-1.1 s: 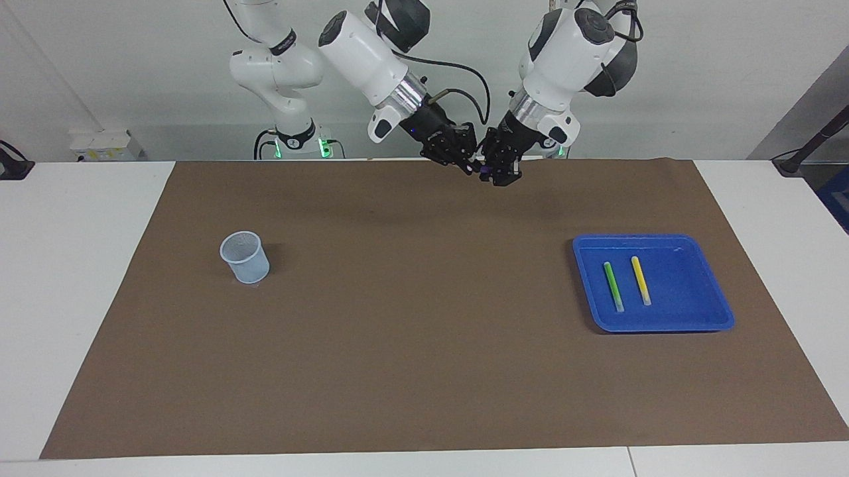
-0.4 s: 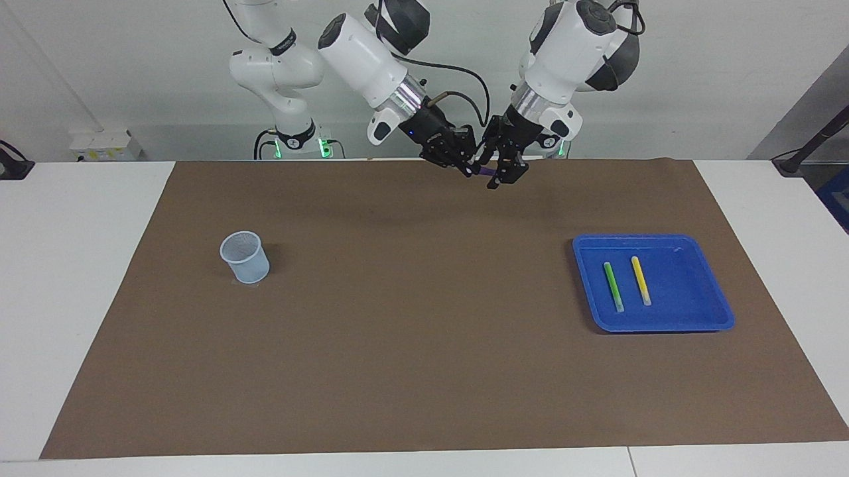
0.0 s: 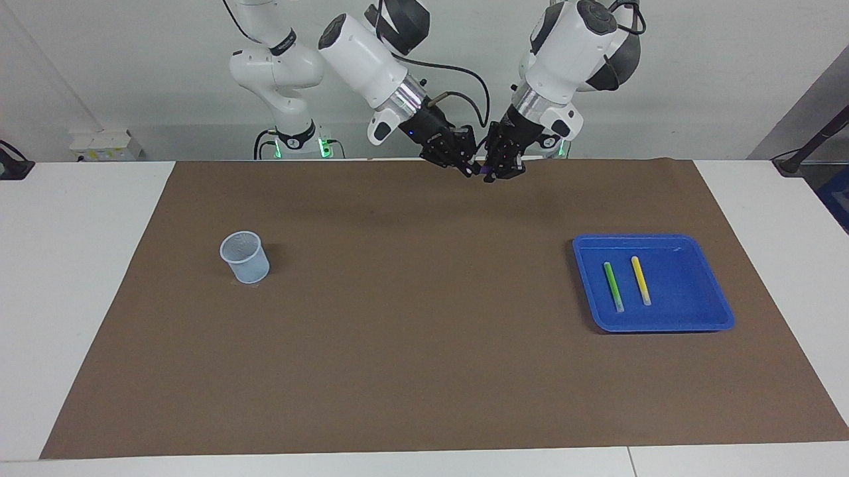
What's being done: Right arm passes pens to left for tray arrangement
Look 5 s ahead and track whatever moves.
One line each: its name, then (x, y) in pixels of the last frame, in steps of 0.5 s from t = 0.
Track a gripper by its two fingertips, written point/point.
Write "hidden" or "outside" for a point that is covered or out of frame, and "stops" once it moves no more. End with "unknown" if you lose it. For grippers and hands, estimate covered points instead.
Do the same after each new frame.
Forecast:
purple pen: (487, 171) (489, 170) (494, 166) (518, 169) (553, 171) (585, 173) (640, 196) (666, 236) (671, 252) (673, 264) (675, 276)
robot's left gripper: (489, 183)/(485, 174) (491, 182)/(488, 176) (493, 177)/(490, 172) (505, 179)/(504, 174) (543, 180)/(547, 176) (589, 179)/(595, 177) (636, 193)/(643, 192) (658, 237)/(665, 237) (663, 259)/(669, 259) (667, 273)/(674, 274) (669, 278)/(677, 278)
robot's right gripper: (473, 174)/(480, 172) (476, 171)/(483, 169) (464, 176)/(484, 170) (441, 184)/(473, 175) (357, 208)/(395, 202) (290, 220)/(332, 214) (243, 231)/(288, 227) (251, 227)/(295, 221) (248, 225)/(293, 220) (212, 204)/(259, 202) (200, 190)/(249, 188)

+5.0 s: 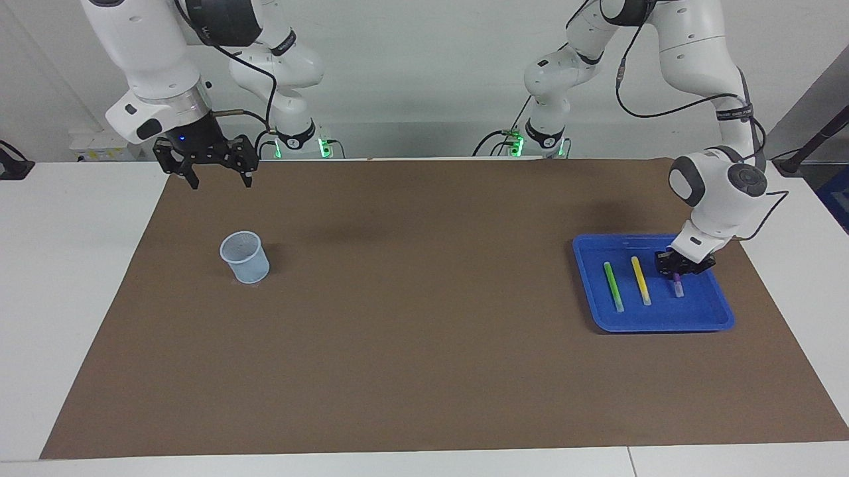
robot's left gripper: (669, 278)/(676, 278) (657, 275)/(693, 276) (666, 272)/(703, 273) (671, 265)/(710, 263) (654, 241)/(694, 235) (647, 209)/(688, 204) (635, 182)/(679, 178) (638, 173)/(681, 168) (634, 173)/(677, 169) stops
robot's right gripper: (199, 188)/(248, 187) (195, 204)/(241, 203) (180, 203)/(225, 203) (181, 202)/(227, 203) stops

